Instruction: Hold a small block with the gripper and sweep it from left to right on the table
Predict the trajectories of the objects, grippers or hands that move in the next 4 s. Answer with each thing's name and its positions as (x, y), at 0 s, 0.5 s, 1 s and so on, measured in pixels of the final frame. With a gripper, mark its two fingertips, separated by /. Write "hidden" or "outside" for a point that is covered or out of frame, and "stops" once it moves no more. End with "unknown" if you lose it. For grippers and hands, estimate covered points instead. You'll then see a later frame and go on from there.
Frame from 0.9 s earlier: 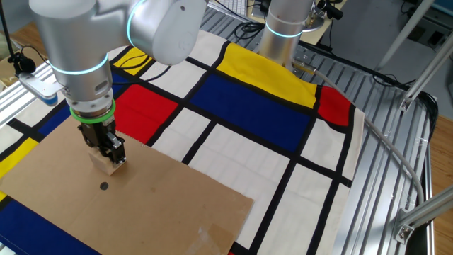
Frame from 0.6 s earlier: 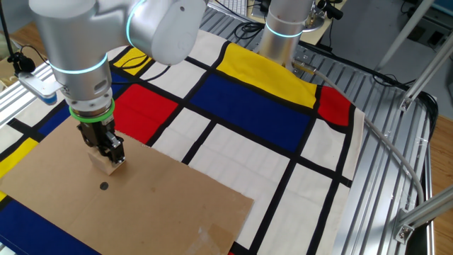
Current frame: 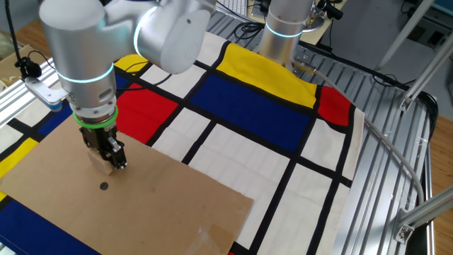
gripper: (116, 167)/(100, 155) (120, 170)/(96, 150) (120, 170)/(95, 150) (119, 166)/(93, 146) (117, 160)/(92, 140) (113, 150)/(90, 133) (109, 142)/(90, 129) (102, 141)/(89, 133) (94, 134)/(93, 134)

